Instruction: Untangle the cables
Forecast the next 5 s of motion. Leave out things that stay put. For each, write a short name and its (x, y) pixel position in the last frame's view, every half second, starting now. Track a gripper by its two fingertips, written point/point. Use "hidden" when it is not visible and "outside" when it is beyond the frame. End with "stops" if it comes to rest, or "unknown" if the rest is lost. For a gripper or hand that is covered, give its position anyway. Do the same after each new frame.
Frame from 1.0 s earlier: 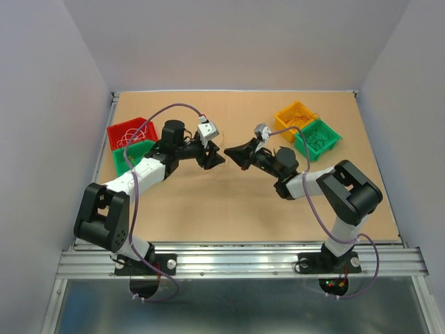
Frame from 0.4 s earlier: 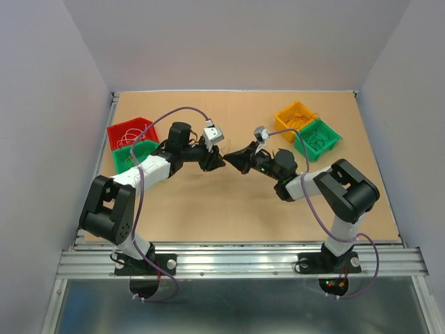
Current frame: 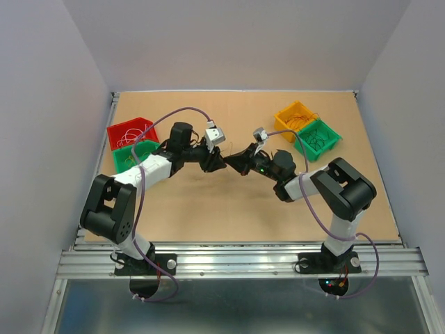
thin yellow cable: (220, 158) (217, 158) (212, 157) (178, 142) (147, 131) (144, 142) (140, 154) (141, 157) (141, 157) (137, 157) (138, 157)
robot's left gripper: (225, 161)/(227, 166) (227, 164)/(227, 164) (219, 158)/(219, 158) (170, 125)/(170, 125) (150, 125)/(150, 125) (141, 140)/(141, 140) (136, 157)/(136, 157) (142, 155)/(142, 155) (134, 161)/(135, 163) (131, 149)/(135, 156) (128, 145)/(134, 156)
robot's right gripper: (223, 158)/(223, 158) (224, 158)/(224, 158) (229, 163)/(235, 157) (233, 164)/(239, 159) (234, 165)/(241, 159) stops

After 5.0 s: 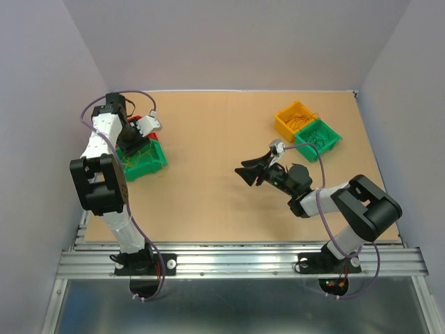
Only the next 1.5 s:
robot's left gripper: (128, 145)/(134, 156) (132, 126)/(146, 144) (150, 129)/(172, 141) (144, 143)/(169, 153)
robot's right gripper: (235, 168)/(240, 162) (236, 165)/(248, 154) (274, 149)/(295, 141) (289, 151)/(310, 146)

